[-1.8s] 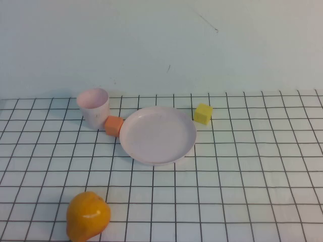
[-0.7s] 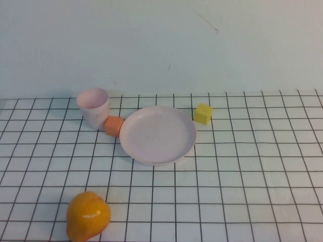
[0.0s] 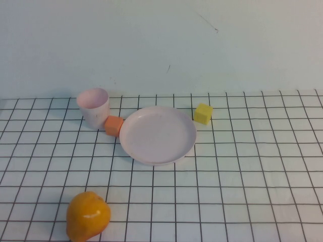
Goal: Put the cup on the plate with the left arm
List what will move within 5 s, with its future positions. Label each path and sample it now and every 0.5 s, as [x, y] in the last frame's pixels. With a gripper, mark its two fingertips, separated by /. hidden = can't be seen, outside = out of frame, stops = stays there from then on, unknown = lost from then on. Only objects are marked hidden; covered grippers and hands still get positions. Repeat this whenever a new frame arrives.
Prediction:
pink cup: [94, 107] [94, 107] [94, 107] [94, 107] [94, 107] [94, 107] [94, 107] [94, 107] [95, 107] [100, 105] [112, 107]
pink plate: [158, 135] [158, 135] [158, 135] [158, 135] [158, 135] [158, 135] [158, 135] [158, 135] [159, 135] [163, 137] [166, 138]
robot's left gripper: outside outside outside outside outside outside [21, 82]/[29, 81] [48, 72]/[73, 69] [61, 83]/[83, 82] [79, 104]/[90, 103] [94, 90]/[95, 90]

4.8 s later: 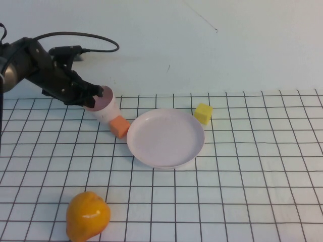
pink cup: [103, 104] [126, 112] [150, 120] [164, 125] stops
robot's left gripper: [91, 103]/[91, 103] [133, 83]/[134, 83] [151, 110]/[151, 110] [145, 112]/[157, 118] [134, 53]/[138, 54] outside outside [56, 33]/[56, 33] [33, 99]/[33, 99] outside outside

